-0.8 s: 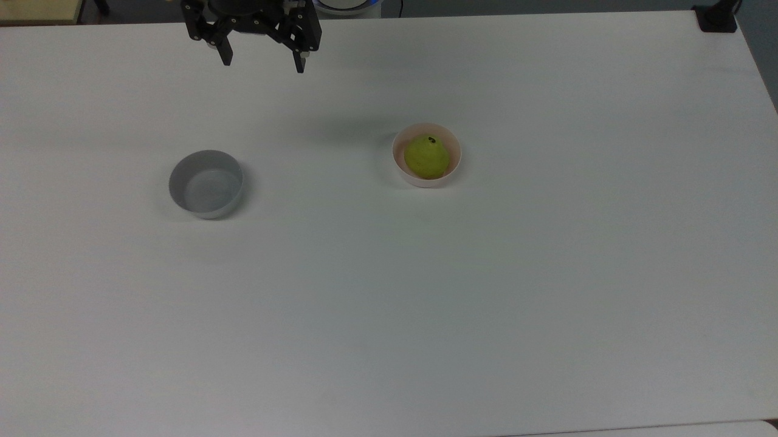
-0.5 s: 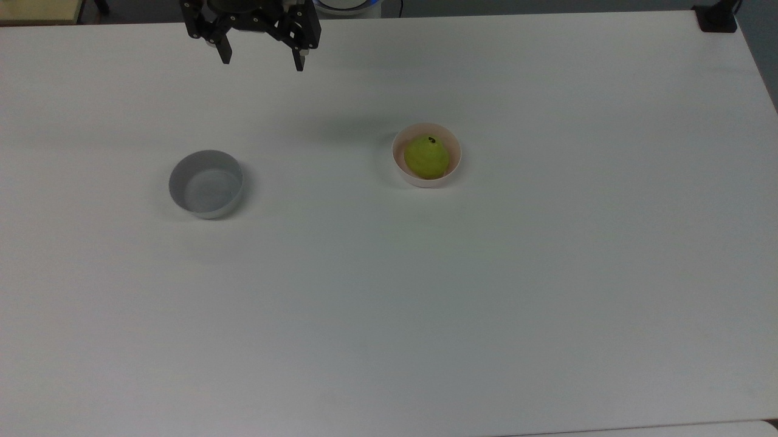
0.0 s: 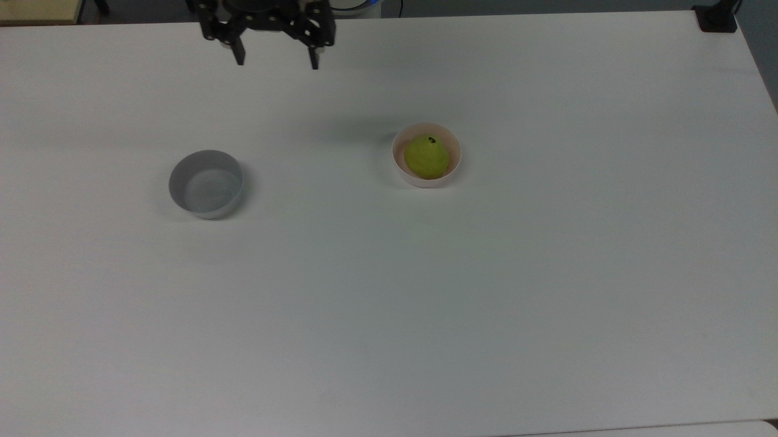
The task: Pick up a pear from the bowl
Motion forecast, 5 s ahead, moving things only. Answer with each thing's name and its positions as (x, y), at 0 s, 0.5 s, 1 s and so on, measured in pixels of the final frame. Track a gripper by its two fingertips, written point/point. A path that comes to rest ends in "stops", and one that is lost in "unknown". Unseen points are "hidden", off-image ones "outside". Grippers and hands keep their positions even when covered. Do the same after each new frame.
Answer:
green pear: (427, 157) (427, 157) (427, 157) (427, 157) (427, 157) (428, 157) (429, 153) (424, 102) (365, 105) (333, 142) (319, 183)
gripper: (247, 66)/(313, 68) (363, 71)/(427, 60) (386, 108)/(442, 90) (406, 136)/(453, 116) (411, 151)/(453, 130) (416, 150)/(444, 134) (417, 150)/(443, 133) (409, 105)/(443, 88) (347, 104)/(386, 89) (280, 134)/(321, 122) (301, 178)/(338, 166)

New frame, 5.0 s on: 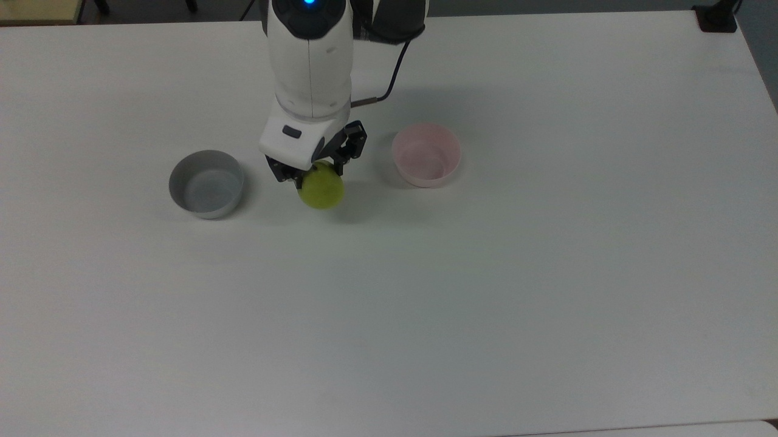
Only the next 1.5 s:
green pear: (320, 185) (330, 201) stops
gripper: (302, 180)/(338, 167) (315, 198)/(348, 185) (306, 198)/(355, 181) (273, 111)/(335, 108)

